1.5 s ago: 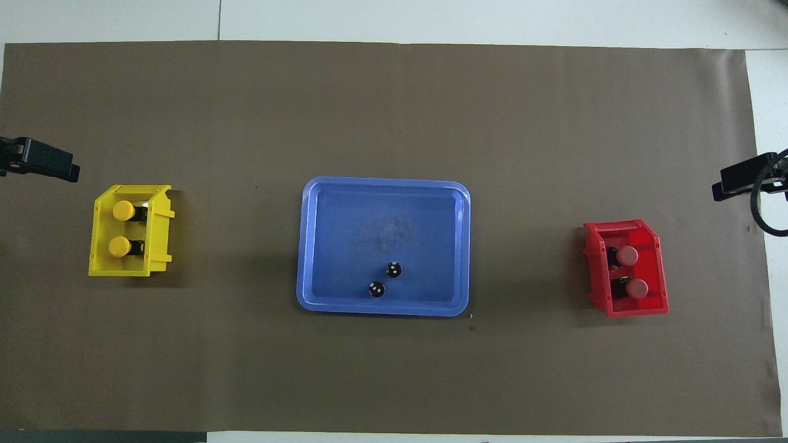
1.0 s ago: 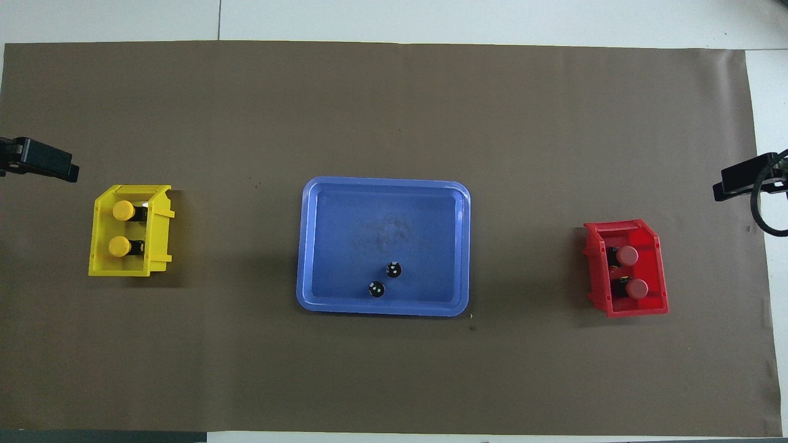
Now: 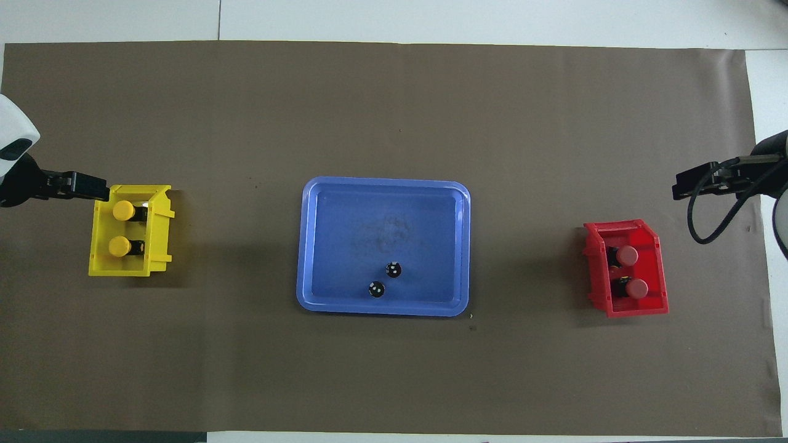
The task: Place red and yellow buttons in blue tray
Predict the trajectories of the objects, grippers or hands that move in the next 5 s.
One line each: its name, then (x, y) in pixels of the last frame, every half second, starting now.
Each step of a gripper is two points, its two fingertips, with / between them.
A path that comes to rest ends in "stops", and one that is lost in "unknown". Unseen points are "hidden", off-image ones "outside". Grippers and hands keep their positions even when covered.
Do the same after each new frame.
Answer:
yellow push button: (129, 212) (129, 212) (129, 212) (129, 212) (126, 203) (159, 193) (256, 197) (282, 195) (227, 178) stops
red push button: (623, 256) (623, 256) (623, 256) (623, 256) (623, 256) (629, 252) (646, 240) (591, 219) (478, 204) hidden hidden
robot's left gripper: (102, 193)/(46, 192) (122, 200)/(81, 200) (133, 199)/(98, 200) (139, 204)/(106, 205) (133, 204)/(113, 205) (125, 169)/(101, 171) (269, 181)/(247, 185) (305, 189)/(284, 194) (230, 166)/(208, 171) stops
robot's right gripper: (732, 193)/(674, 194) (649, 221)/(610, 224) (642, 235)/(610, 238) (639, 245)/(609, 248) (642, 248)/(614, 252) (635, 249)/(615, 252) (660, 235)/(639, 239) (624, 202)/(600, 205) (492, 196)/(468, 194) (419, 214)/(398, 212) (413, 223)/(386, 220)

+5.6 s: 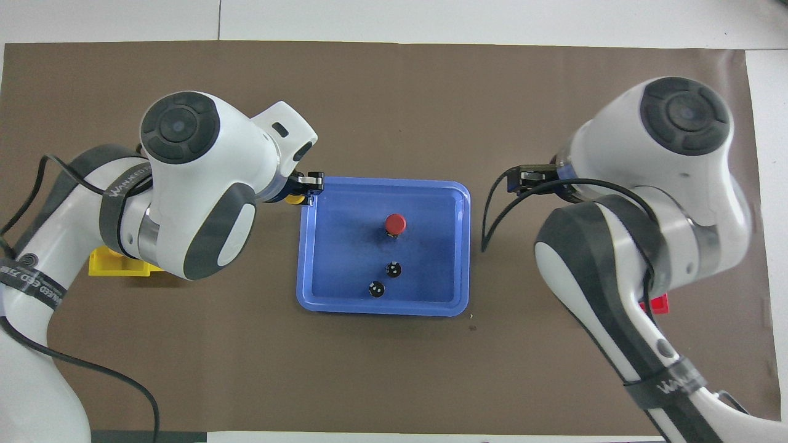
yellow push button: (297, 197) (357, 222) stops
robot's left gripper: (307, 189)/(285, 189) (362, 214)/(341, 214) (367, 220)/(347, 221) (356, 205)/(312, 209) (223, 185)/(166, 185) (113, 182)/(48, 178) (100, 182)/(35, 178) (100, 184)/(35, 179) (97, 184)/(33, 180) (102, 188)/(39, 185) (106, 207)/(54, 209)
robot's right gripper: (574, 193)/(523, 191) (672, 257)/(630, 259) (658, 271)/(623, 274) (662, 281)/(629, 283) (654, 287)/(623, 290) (647, 288)/(625, 290) (647, 271)/(626, 274) (566, 221)/(542, 222) (451, 224)/(429, 223) (452, 225)/(432, 224) (456, 229)/(432, 227)

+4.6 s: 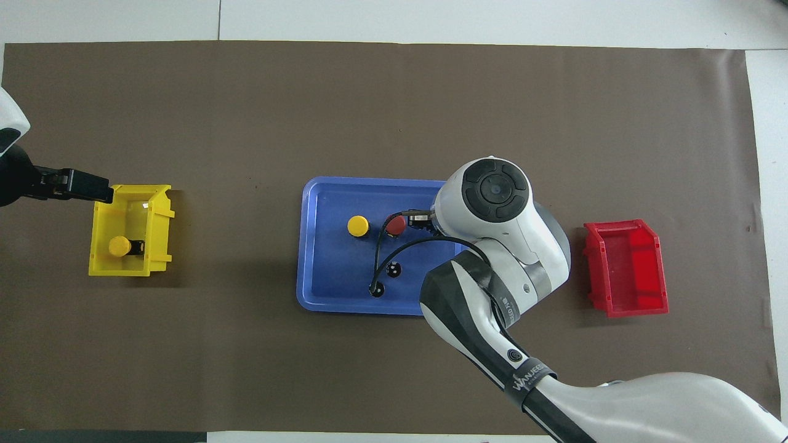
yellow push button: (126, 246) (126, 246) (126, 246) (126, 246) (126, 246) (123, 237) (128, 208) (202, 198) (311, 214) (323, 218) (324, 220)
robot's left gripper: (104, 193)/(43, 191) (112, 212)/(70, 214) (136, 228)/(105, 231) (131, 231)/(100, 234) (133, 238)/(104, 241) (129, 239)/(109, 241) (96, 196)/(73, 197) (233, 190)/(208, 190) (323, 205)/(301, 206) (331, 208)/(311, 208) (331, 212)/(311, 212)
robot's right gripper: (451, 226)/(431, 225) (459, 227)/(428, 226) (522, 188)/(470, 181) (616, 177)/(553, 168) (784, 206)/(711, 196) outside/(781, 213) outside/(767, 221) outside/(769, 215) outside/(762, 215) stops

